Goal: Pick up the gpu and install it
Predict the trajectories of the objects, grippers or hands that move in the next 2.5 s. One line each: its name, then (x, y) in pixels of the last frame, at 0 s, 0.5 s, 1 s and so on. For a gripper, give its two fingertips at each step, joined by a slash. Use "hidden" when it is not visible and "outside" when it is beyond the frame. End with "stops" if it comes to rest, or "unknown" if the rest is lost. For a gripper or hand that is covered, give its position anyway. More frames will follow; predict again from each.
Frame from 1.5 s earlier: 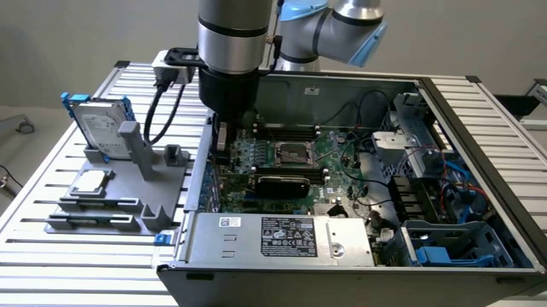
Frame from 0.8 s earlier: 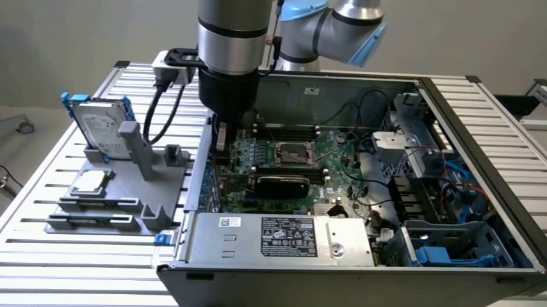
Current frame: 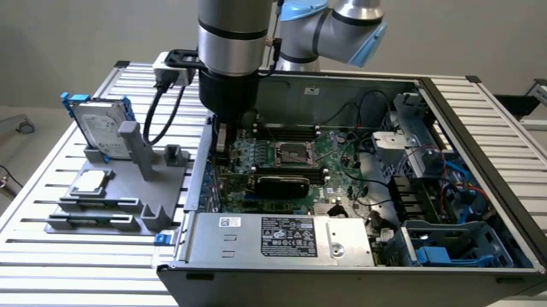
gripper: (223, 162)/(223, 162) (227, 158)/(226, 158) (236, 157)/(236, 158) (247, 158)/(247, 158) (255, 158)/(255, 158) (261, 158)/(261, 158)

